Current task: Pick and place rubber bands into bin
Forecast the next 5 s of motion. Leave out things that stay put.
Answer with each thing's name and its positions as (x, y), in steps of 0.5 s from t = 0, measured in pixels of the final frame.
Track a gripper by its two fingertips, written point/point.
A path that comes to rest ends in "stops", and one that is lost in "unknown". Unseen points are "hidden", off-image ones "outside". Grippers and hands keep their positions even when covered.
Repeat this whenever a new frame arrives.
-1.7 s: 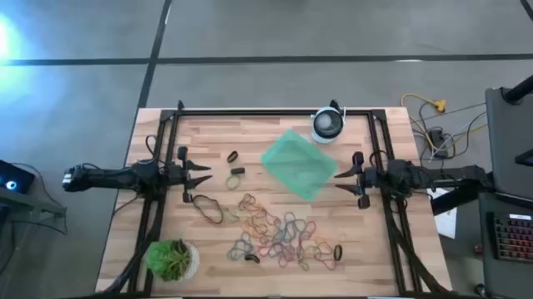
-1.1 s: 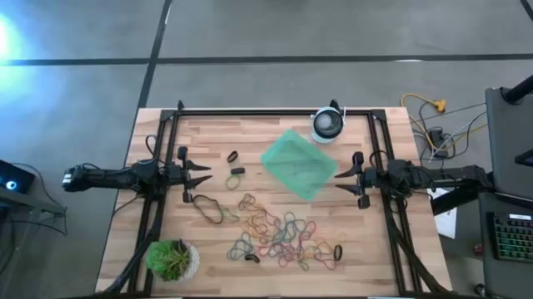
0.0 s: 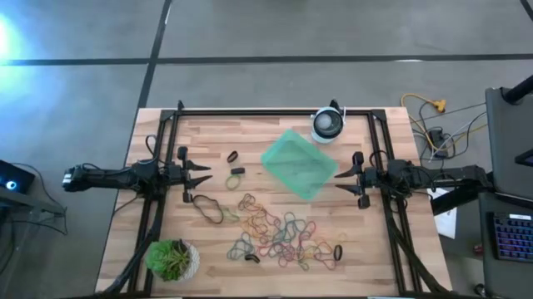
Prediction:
robot's left gripper: (214, 172)/(214, 177) (214, 172)/(214, 177) (213, 170)/(214, 175) (211, 166)/(212, 172) (210, 164)/(210, 170) (218, 183)/(217, 188) (220, 189)/(219, 193) (220, 191)/(218, 196) (219, 195)/(217, 200) stops
robot's right gripper: (335, 185)/(334, 178) (335, 185)/(334, 178) (336, 181)/(335, 175) (344, 190)/(340, 183) (330, 205)/(327, 200) (325, 237)/(321, 230) (311, 230)/(308, 223) (328, 229)/(325, 221) (339, 234)/(338, 227) (341, 243)/(340, 239) (339, 248)/(339, 243)

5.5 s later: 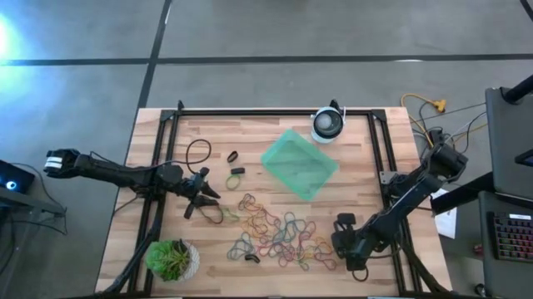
black hair tie: (338, 252) (327, 231) (318, 191) (312, 172) (306, 170) (300, 173) (295, 174) stops
long black elastic band: (208, 209) (208, 209) (208, 209) (208, 209) (208, 209) (208, 209) (208, 209) (208, 209) (229, 194) (254, 175) (273, 169)
robot's left gripper: (221, 199)/(219, 203) (221, 198)/(219, 203) (223, 195)/(221, 200) (223, 195)/(221, 200) (223, 195)/(221, 200) (222, 194)/(221, 199) (214, 194)/(214, 199) (212, 199)/(212, 203) (223, 194)/(223, 194) (255, 161)/(255, 161) (284, 148)/(284, 148)
robot's right gripper: (338, 246)/(338, 245) (328, 236)/(328, 236) (316, 177)/(316, 177) (311, 168)/(312, 166) (309, 167)/(311, 160) (302, 170)/(304, 161) (308, 203)/(306, 193) (326, 238)/(322, 227) (335, 252)/(331, 242) (332, 249)/(330, 241) (332, 247)/(331, 241)

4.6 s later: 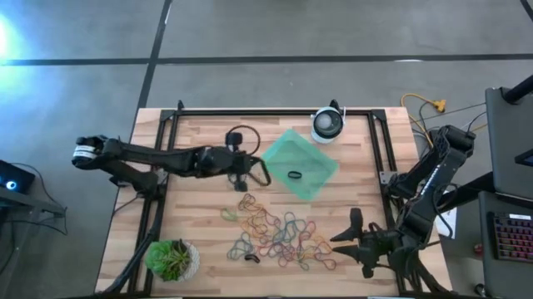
long black elastic band: (259, 171) (276, 168) (290, 166) stops
yellow rubber band: (330, 243) (330, 243) (330, 243) (330, 243) (330, 243) (330, 243) (330, 243) (330, 243) (329, 243) (325, 234) (320, 202)
robot's left gripper: (260, 157)/(260, 157) (288, 149)/(288, 149) (289, 149)/(289, 155) (277, 158)/(277, 168) (250, 204)/(247, 214) (238, 213)/(235, 224) stops
robot's right gripper: (332, 249)/(330, 241) (332, 247)/(331, 241) (332, 245)/(331, 240) (332, 241)/(331, 235) (328, 244)/(327, 240) (323, 246)/(322, 239) (324, 250)/(322, 241) (324, 245)/(323, 244) (323, 243)/(323, 243) (316, 232)/(316, 232) (312, 202)/(312, 202)

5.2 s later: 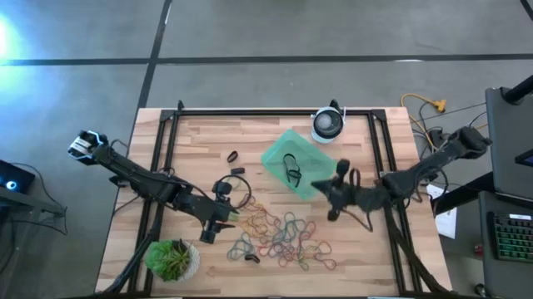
yellow rubber band: (318, 189) (308, 172) (298, 172) stops
wide black hair tie: (237, 171) (237, 171) (237, 171) hidden hidden hidden hidden (276, 154) (289, 147) stops
robot's left gripper: (238, 213)/(235, 224) (239, 214)/(236, 225) (239, 196)/(238, 207) (237, 172)/(238, 181) (239, 163)/(240, 172) (238, 165)/(239, 170) (251, 164)/(251, 164) (274, 152)/(274, 152) (287, 142)/(287, 142) (289, 140)/(289, 141) (281, 138)/(282, 144)
robot's right gripper: (311, 182)/(311, 182) (300, 164)/(300, 164) (296, 171)/(296, 163) (300, 205)/(297, 196) (307, 229)/(303, 222) (309, 233)/(305, 227) (309, 232)/(306, 227) (309, 232)/(307, 227) stops

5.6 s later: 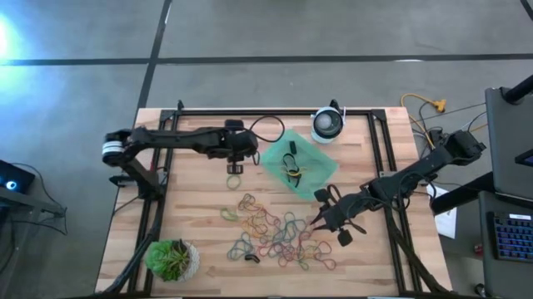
robot's left gripper: (241, 143)/(241, 148) (239, 142)/(240, 148) (227, 145)/(227, 150) (233, 149)/(233, 154) (231, 150)/(232, 155) (234, 157)/(235, 162) (235, 159)/(235, 161) (236, 157)/(236, 157) (246, 149)/(246, 149) (277, 138)/(277, 138) (280, 149)/(280, 149)

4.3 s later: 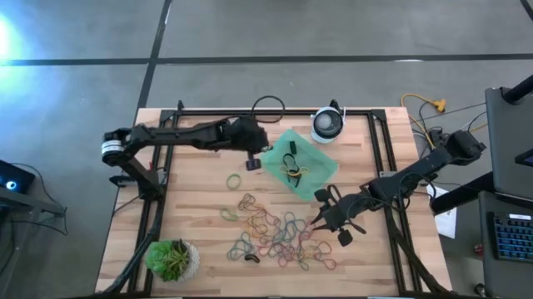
black hair tie: (268, 149) (281, 149) (284, 150) (286, 153) stops
robot's left gripper: (267, 143)/(267, 143) (279, 144)/(279, 145) (282, 151)/(282, 151) (288, 145)/(288, 146) (283, 149)/(283, 153) (241, 177)/(242, 181) (228, 185)/(228, 188) stops
robot's right gripper: (313, 229)/(311, 225) (314, 229)/(312, 225) (314, 229)/(312, 225) (314, 228)/(312, 225) (314, 228)/(313, 225) (314, 229)/(313, 225) (313, 229)/(312, 225) (318, 237)/(316, 234) (314, 247)/(311, 241) (311, 247)/(310, 242) (312, 247)/(312, 247)

